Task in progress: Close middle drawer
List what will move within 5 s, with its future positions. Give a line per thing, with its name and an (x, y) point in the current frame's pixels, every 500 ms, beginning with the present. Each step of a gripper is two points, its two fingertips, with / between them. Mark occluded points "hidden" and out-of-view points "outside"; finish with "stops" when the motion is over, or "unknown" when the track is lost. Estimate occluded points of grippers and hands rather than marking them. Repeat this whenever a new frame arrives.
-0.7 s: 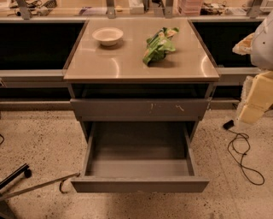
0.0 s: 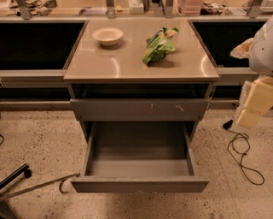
robot gripper: (231, 54)/(236, 131) (212, 90)/(216, 160) (193, 125)/(196, 190) (179, 150)/(181, 210) (177, 153)/(179, 211) (170, 162)/(170, 215) (168, 169)/(167, 217) (167, 174)/(165, 217) (164, 178)/(164, 217) (160, 182)/(161, 217) (157, 185)/(159, 217)

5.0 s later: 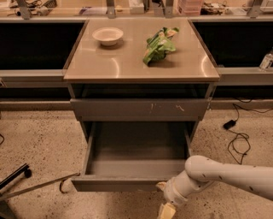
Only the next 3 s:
gray drawer: (140, 155) (140, 151) (140, 146) (140, 142) (140, 137) (140, 132) (140, 129)
robot gripper: (157, 185)/(159, 217) (154, 183)/(156, 217) (152, 178)/(152, 215) (151, 174)/(150, 210) (149, 167)/(148, 201) (147, 158)/(146, 192) (146, 152)/(145, 189)

